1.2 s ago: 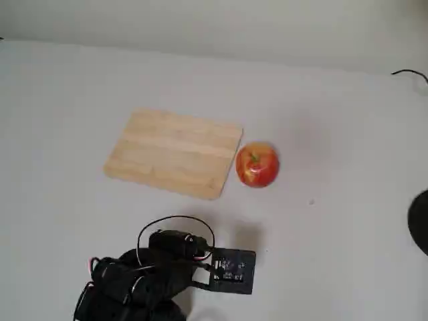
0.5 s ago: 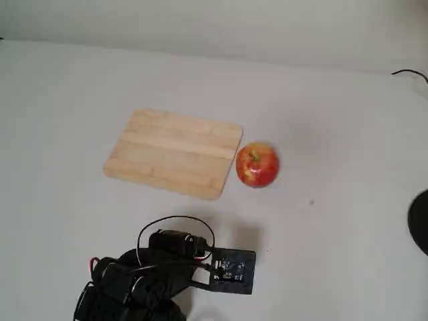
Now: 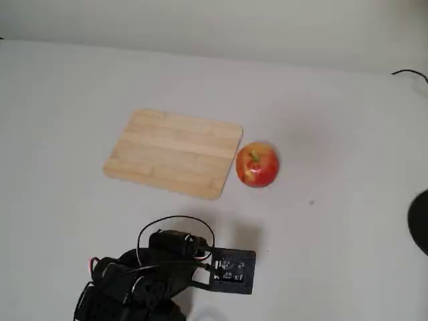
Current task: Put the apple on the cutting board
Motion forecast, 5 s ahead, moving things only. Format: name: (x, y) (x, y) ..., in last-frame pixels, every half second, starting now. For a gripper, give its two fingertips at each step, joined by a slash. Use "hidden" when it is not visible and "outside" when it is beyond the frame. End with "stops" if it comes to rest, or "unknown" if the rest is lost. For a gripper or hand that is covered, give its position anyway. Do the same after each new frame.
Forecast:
red apple: (257, 165) (257, 165) (257, 165) (257, 165) (257, 165) (257, 164) (250, 158) (177, 134) (149, 136) (160, 147) (160, 147)
black robot gripper: (190, 246)/(190, 239) (190, 246)/(190, 239) (195, 208)/(193, 203) (221, 196)/(220, 168) (249, 193)/(249, 142) (262, 192)/(258, 146) (253, 180)/(249, 140) (185, 155)/(176, 118) (160, 157)/(148, 120) (173, 165)/(160, 128) (185, 150)/(169, 114)

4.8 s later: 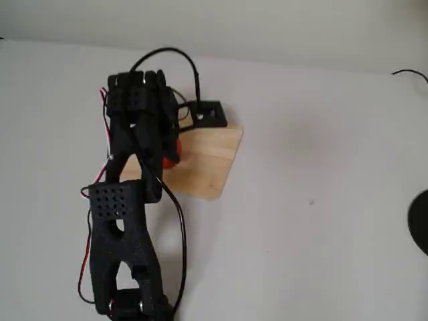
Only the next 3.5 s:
black robot gripper: (178, 162)/(163, 125) (195, 132)/(178, 98) (193, 215)/(192, 207) (193, 242)/(192, 235) (193, 247)/(193, 241) stops

